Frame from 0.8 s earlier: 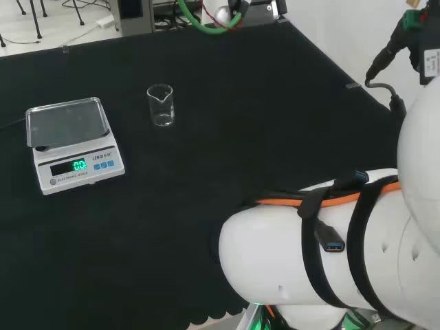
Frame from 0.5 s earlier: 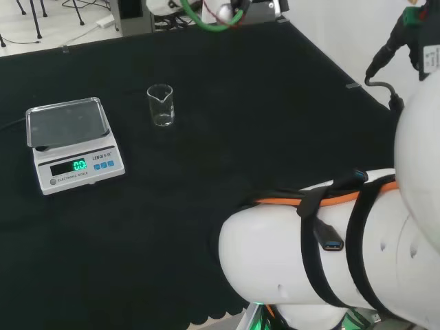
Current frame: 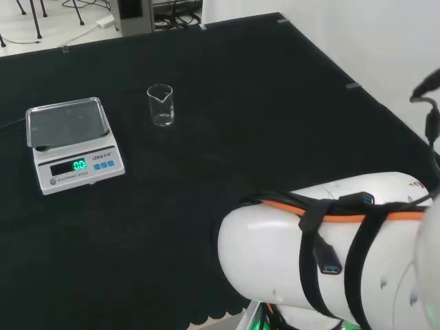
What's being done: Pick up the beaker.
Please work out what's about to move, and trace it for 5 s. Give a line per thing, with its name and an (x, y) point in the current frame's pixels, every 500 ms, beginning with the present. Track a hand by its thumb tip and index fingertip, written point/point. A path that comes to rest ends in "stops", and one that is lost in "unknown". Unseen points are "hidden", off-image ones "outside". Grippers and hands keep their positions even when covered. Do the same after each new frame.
robot hand: outside outside outside outside outside (148, 69)/(162, 27) (126, 86)/(135, 45) (131, 96)/(139, 57) (137, 104)/(146, 65) (144, 108)/(153, 70) (148, 112)/(156, 77)

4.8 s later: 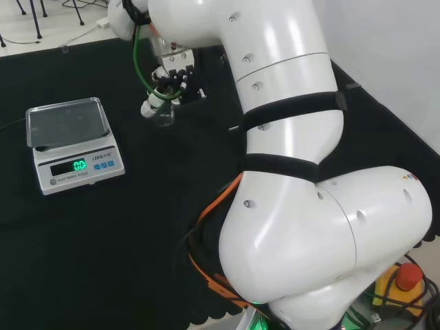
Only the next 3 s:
clear glass beaker: (161, 105) (162, 105) (164, 103) (166, 100) (161, 94) (149, 80) (137, 65)
robot hand: (146, 112)/(155, 75) (151, 113)/(158, 81) (153, 110)/(158, 83) (151, 104)/(157, 81) (145, 99)/(152, 76) (132, 84)/(139, 60) (119, 69)/(126, 44)

